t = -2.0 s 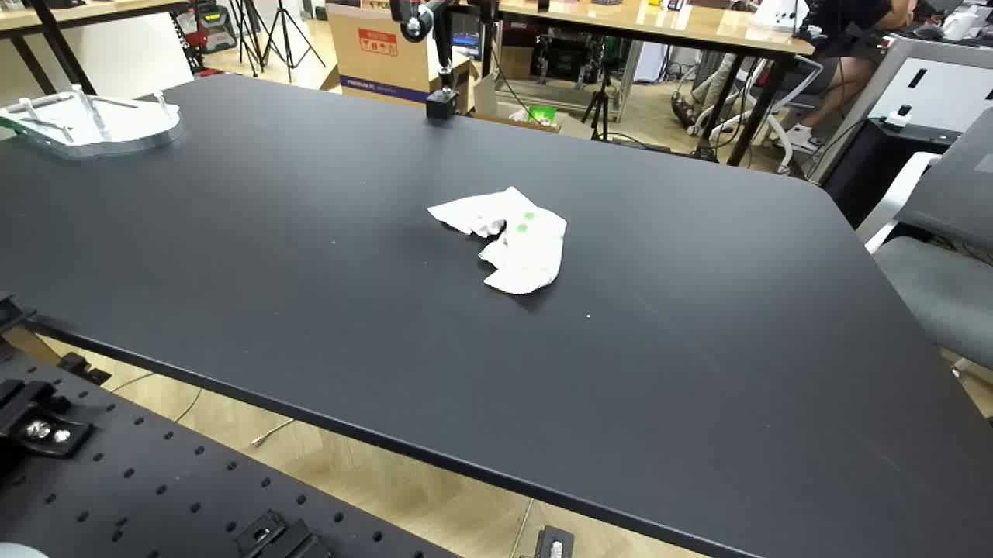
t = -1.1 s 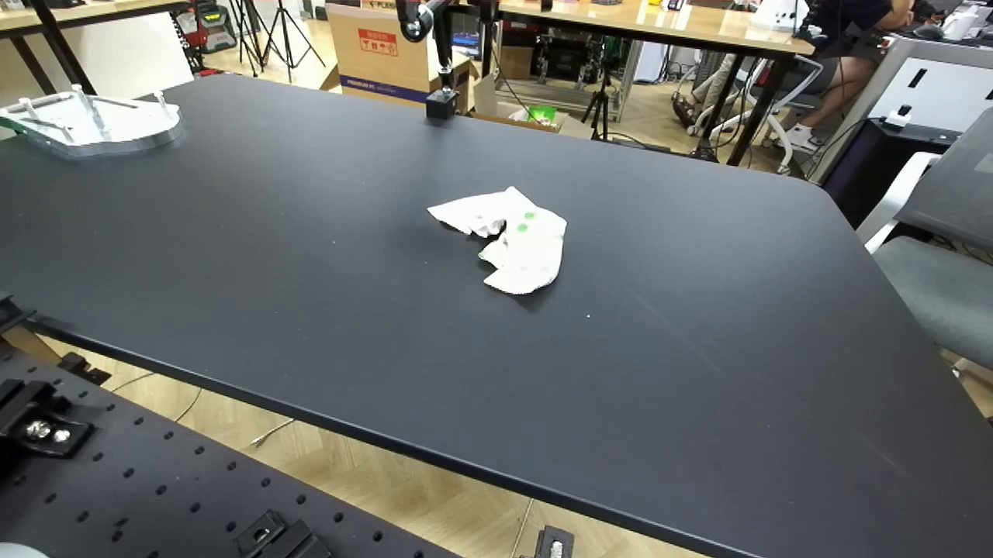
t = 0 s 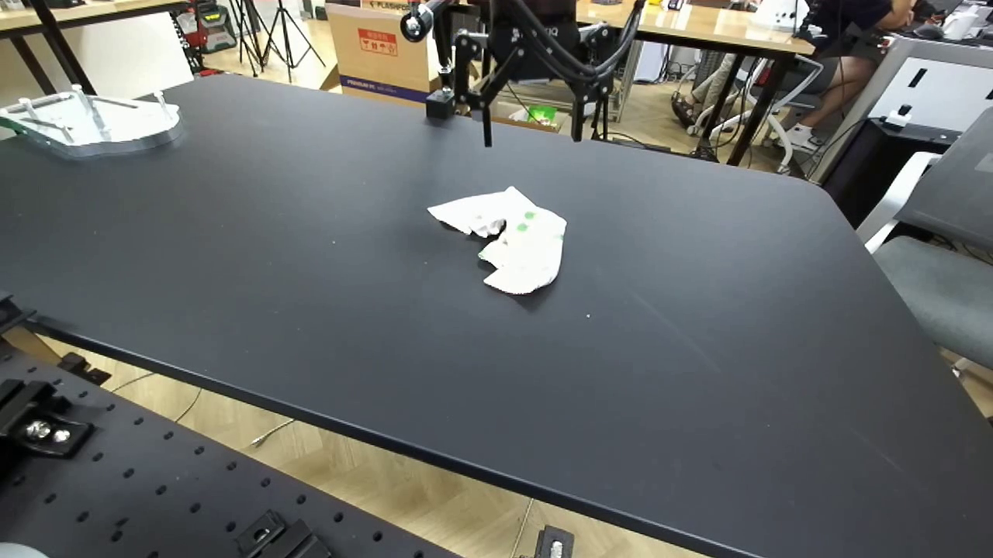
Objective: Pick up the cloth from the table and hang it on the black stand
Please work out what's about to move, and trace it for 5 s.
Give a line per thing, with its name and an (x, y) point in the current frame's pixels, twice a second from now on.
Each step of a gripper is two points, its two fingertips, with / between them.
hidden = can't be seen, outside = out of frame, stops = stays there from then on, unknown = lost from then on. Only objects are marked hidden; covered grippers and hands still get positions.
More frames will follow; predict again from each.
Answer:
white cloth with green spots: (512, 237) (512, 237) (512, 237) (512, 237) (512, 237) (505, 221) (481, 97) (425, 9) hidden (389, 10) (389, 20)
gripper: (574, 138)/(495, 145) (576, 153)/(500, 165) (558, 187)/(493, 204) (554, 208)/(501, 223) (539, 215)/(518, 221) (531, 196)/(526, 196) (511, 62)/(506, 63) outside outside outside outside

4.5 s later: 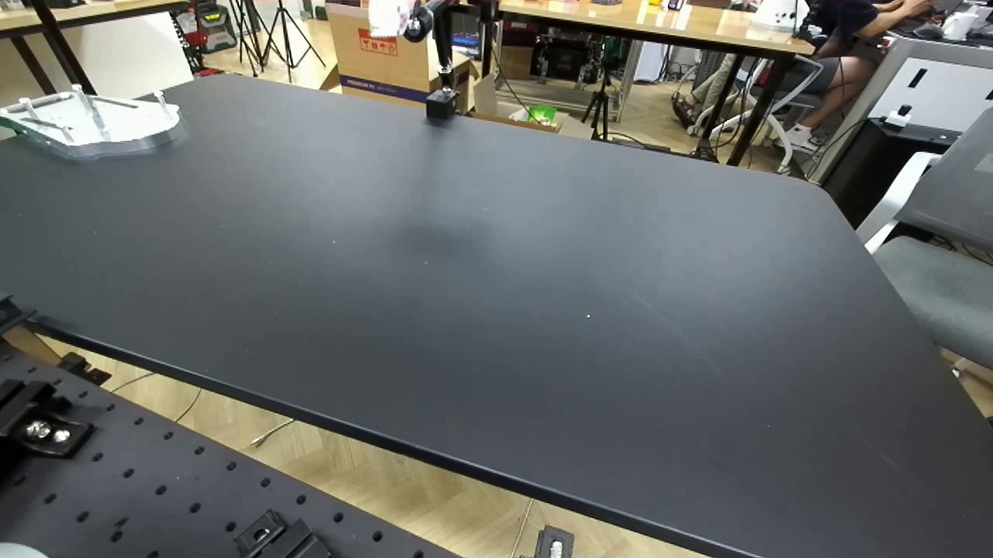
white cloth with green spots: (389, 9) (389, 19) (388, 29) (389, 34) (389, 34) (390, 34) (391, 33) (388, 21) (425, 35) (415, 90) (398, 152)

